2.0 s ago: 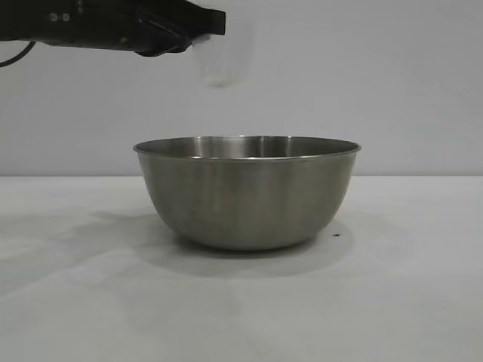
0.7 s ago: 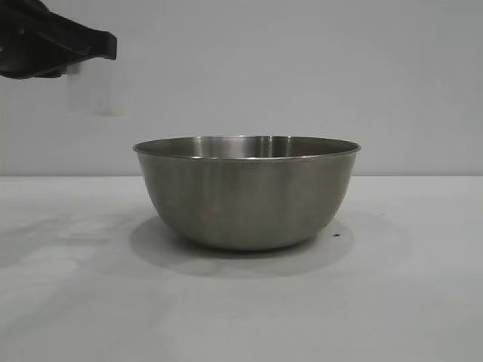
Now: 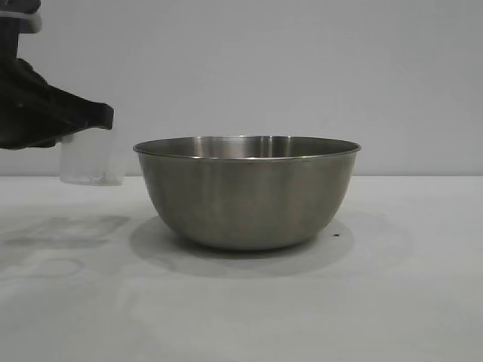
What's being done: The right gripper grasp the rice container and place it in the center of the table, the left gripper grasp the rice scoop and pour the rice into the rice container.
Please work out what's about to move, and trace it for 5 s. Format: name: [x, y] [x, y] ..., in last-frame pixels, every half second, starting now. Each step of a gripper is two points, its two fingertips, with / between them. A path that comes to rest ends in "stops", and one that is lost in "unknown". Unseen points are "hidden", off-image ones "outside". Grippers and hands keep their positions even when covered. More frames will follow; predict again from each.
clear plastic measuring cup: [92, 145] [88, 177] [88, 190] [89, 195] stops
black left gripper: [109, 117]/[106, 115] [103, 151]/[100, 149] [101, 163]/[98, 161] [96, 171]/[93, 168] [84, 181]/[82, 177] [73, 178]/[72, 174] [70, 171]/[70, 167] [56, 159]/[57, 155] [34, 147]/[34, 143] [11, 134]/[10, 131] outside

